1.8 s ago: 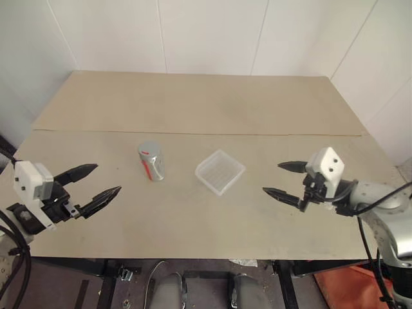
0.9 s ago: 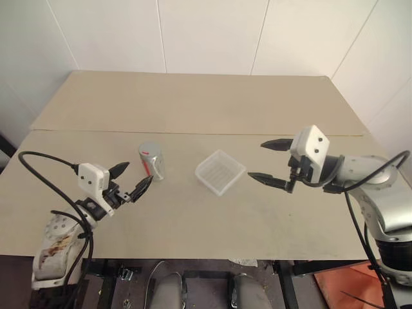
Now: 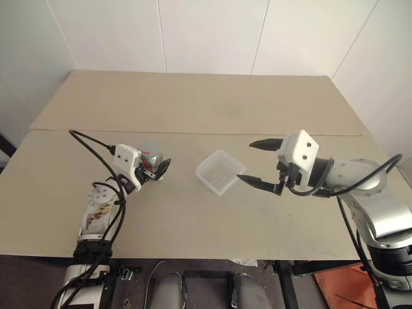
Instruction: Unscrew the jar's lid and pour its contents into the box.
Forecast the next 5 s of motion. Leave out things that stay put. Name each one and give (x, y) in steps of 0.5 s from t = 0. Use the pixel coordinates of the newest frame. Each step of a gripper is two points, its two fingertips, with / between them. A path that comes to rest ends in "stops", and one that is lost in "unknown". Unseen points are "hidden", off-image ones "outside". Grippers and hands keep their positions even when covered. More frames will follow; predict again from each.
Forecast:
silver jar with red stripe: (153, 164) (156, 158) (165, 156) (181, 159) (180, 161) (178, 171) (175, 166) (172, 160) (158, 164) (170, 164) (168, 163)
gray lid with red mark: (149, 150) (150, 142) (159, 138) (177, 141) (176, 142) (170, 151) (169, 146) (168, 141) (154, 146) (166, 145) (165, 144)
left gripper: (148, 149)/(171, 159) (163, 144)/(175, 157) (179, 144)/(185, 159) (194, 149)/(200, 165) (194, 151)/(200, 167) (191, 166)/(196, 184) (189, 159)/(194, 176) (187, 152)/(192, 168) (178, 155)/(178, 173) (187, 156)/(189, 173) (184, 154)/(187, 171)
right gripper: (249, 145)/(236, 175) (215, 125)/(202, 156) (188, 114)/(174, 145) (173, 120)/(159, 147) (166, 126)/(160, 148) (150, 136)/(163, 164) (156, 129)/(157, 158) (162, 122)/(152, 152) (203, 110)/(188, 135) (164, 120)/(149, 153) (164, 123)/(149, 154)

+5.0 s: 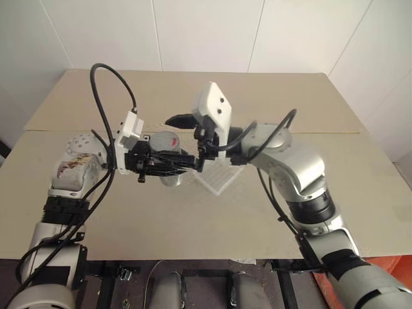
silver jar with red stripe: (168, 163) (168, 163) (168, 163) (168, 162) (164, 161) (164, 162) (164, 161) (163, 161) (162, 161) (163, 161) (172, 145)
gray lid with red mark: (165, 144) (164, 145) (164, 145) (165, 143) (160, 142) (160, 143) (159, 142) (159, 142) (158, 143) (175, 112) (228, 137)
left gripper: (184, 154)/(187, 171) (184, 155)/(187, 172) (184, 155)/(187, 172) (184, 154)/(186, 171) (183, 153)/(183, 170) (182, 153)/(183, 171) (183, 152)/(183, 171) (183, 152)/(182, 171) (182, 153)/(182, 171) (182, 153)/(182, 171) (184, 139)/(190, 151)
right gripper: (164, 123)/(149, 154) (173, 119)/(159, 153) (167, 117)/(152, 152) (164, 120)/(148, 152) (185, 120)/(170, 150) (170, 117)/(153, 150) (162, 122)/(146, 153) (165, 123)/(149, 154) (161, 127)/(147, 154) (173, 102)/(162, 121) (225, 128)/(214, 138)

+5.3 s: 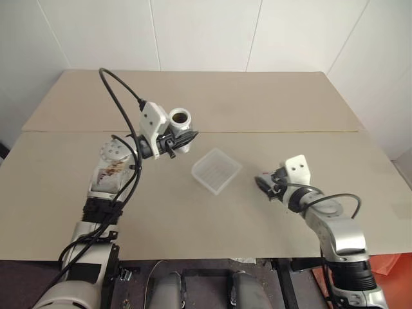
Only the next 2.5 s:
silver jar with red stripe: (181, 131) (200, 111) (226, 127) (202, 129) (168, 140) (165, 154)
gray lid with red mark: (268, 182) (279, 180) (279, 180) (279, 180) hidden hidden
left gripper: (186, 125)/(198, 132) (205, 109)/(217, 100) (237, 131)/(245, 126) (207, 129)/(218, 127) (163, 134)/(183, 140) (158, 147)/(182, 156)
right gripper: (265, 174)/(255, 178) (260, 157)/(241, 174) (250, 154)/(234, 173) (250, 152)/(233, 171) (249, 150)/(231, 169) (248, 148)/(230, 167)

